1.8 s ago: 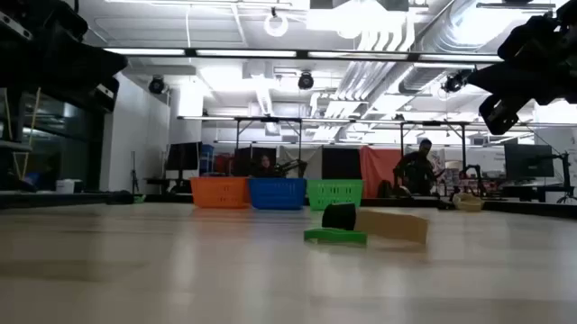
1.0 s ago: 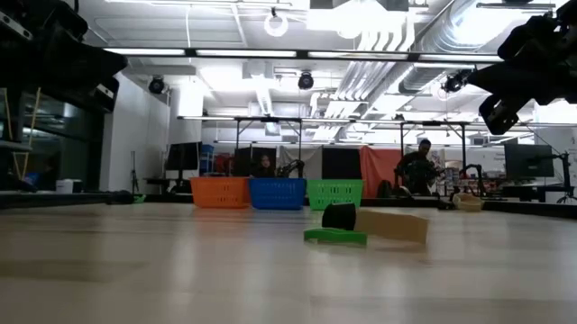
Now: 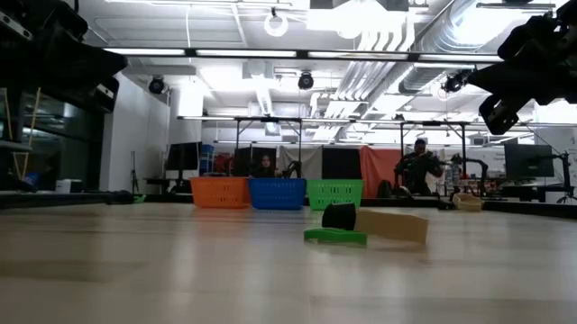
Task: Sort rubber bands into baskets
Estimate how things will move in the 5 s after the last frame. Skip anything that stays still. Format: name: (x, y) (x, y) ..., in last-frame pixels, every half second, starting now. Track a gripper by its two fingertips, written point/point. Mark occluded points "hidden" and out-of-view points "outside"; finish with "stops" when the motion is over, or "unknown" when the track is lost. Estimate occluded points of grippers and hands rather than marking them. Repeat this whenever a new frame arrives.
robot's right gripper: (472, 80)/(471, 80) (472, 80)/(471, 80) (472, 80)/(471, 80) (455, 13)/(455, 13) (403, 120)/(403, 120) (343, 176)/(357, 185) (359, 210)/(374, 211) (357, 214)/(368, 215) (349, 169)/(349, 170) (350, 95)/(350, 96) (363, 204)/(375, 209)

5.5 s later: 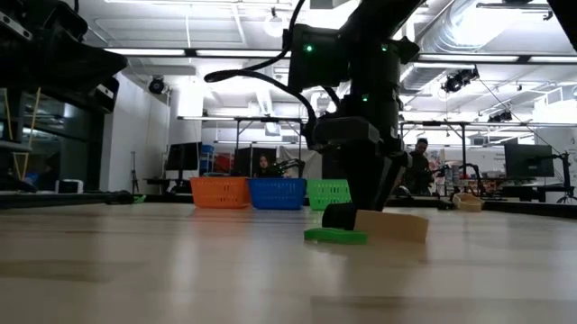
wide tan rubber band: (389, 225) (333, 165) (323, 93) (328, 120) (333, 171) (335, 202) stops
wide tan rubber band: (468, 202) (468, 202) (468, 202) (468, 202) (468, 202) (468, 202) (468, 202) (468, 202) (468, 202) (469, 202) (458, 192)
robot's right gripper: (364, 229)/(371, 228) (321, 138)/(321, 138) (318, 65)/(318, 65) (329, 147)/(329, 147) (328, 158)/(337, 161) (394, 162)/(409, 160) (448, 197)/(469, 195) (449, 202)/(468, 200) (452, 209)/(467, 207) (456, 210)/(464, 209) (449, 196)/(449, 196)

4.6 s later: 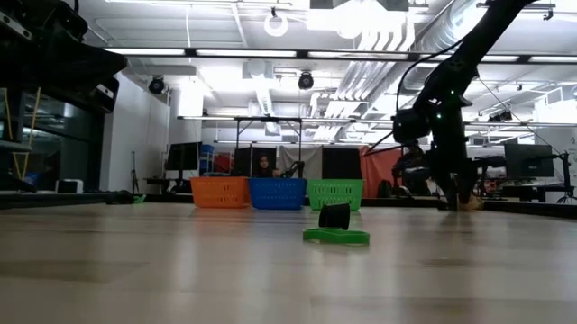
wide tan rubber band: (469, 202) (455, 190) (369, 110) (348, 151) (338, 158) (331, 164) (338, 172) (341, 179) (347, 189) stops
robot's right gripper: (457, 212)/(462, 211) (443, 180)/(443, 180) (358, 76)/(358, 76) (331, 124)/(331, 124) (312, 108)/(312, 108) (332, 144)/(332, 144) (338, 149)/(338, 149) (331, 142)/(342, 152) (364, 111)/(380, 129) outside outside

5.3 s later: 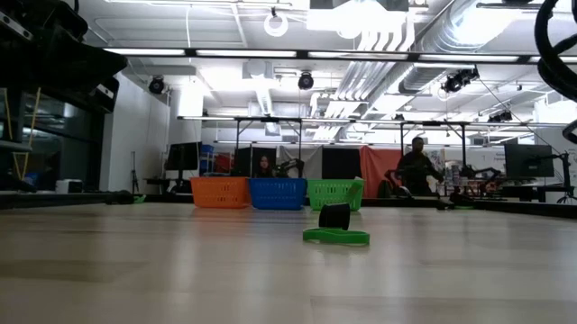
wide tan rubber band: hidden hidden (319, 121) (326, 144) (333, 170) (332, 182) (332, 193) stops
wide black rubber band: (334, 217) (334, 217) (269, 215) (251, 216) stops
robot's right gripper: outside outside (325, 99)/(325, 100) (337, 124)/(337, 124) (326, 153)/(326, 153) (331, 157)/(334, 159) (322, 133)/(337, 143) (307, 114)/(315, 126) (289, 91)/(295, 107) (274, 88)/(268, 104) (264, 178)/(262, 181)

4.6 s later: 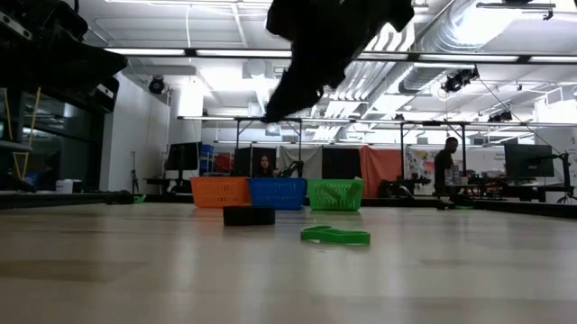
wide black rubber band: (249, 216) (249, 216) (249, 216) (268, 159) (280, 157) hidden hidden hidden hidden hidden hidden
wide black rubber band: (445, 205) (445, 205) (445, 205) (445, 205) (445, 205) (445, 205) (445, 205) (445, 205) (441, 202) (408, 164) (326, 132)
robot's right gripper: (271, 112)/(268, 124) (268, 194)/(263, 194) (261, 230)/(256, 225) (258, 148)/(258, 148) (281, 155)/(284, 157) (287, 146)/(302, 154) (406, 167)/(430, 170) (428, 201)/(453, 202) (438, 211)/(450, 210) (415, 166)/(416, 166) (314, 137)/(314, 137)

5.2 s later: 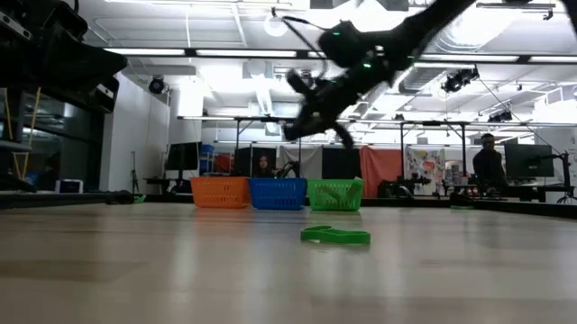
wide black rubber band: (290, 132) (280, 153) hidden hidden hidden hidden hidden hidden hidden hidden hidden
robot's left gripper: (126, 65)/(126, 65) (126, 65)/(126, 65) (126, 65)/(126, 65) (126, 65)/(126, 65) (126, 66)/(126, 66) (126, 67)/(126, 67) (126, 67)/(126, 67) (126, 67)/(126, 67) (126, 67)/(126, 66) (127, 58)/(127, 58) (130, 40)/(129, 40)
robot's right gripper: (285, 139)/(285, 139) (280, 159)/(282, 160) (273, 156)/(292, 166) (220, 87)/(227, 117) (9, 38)/(73, 101) outside outside outside outside outside/(294, 13) (418, 66)/(440, 73)

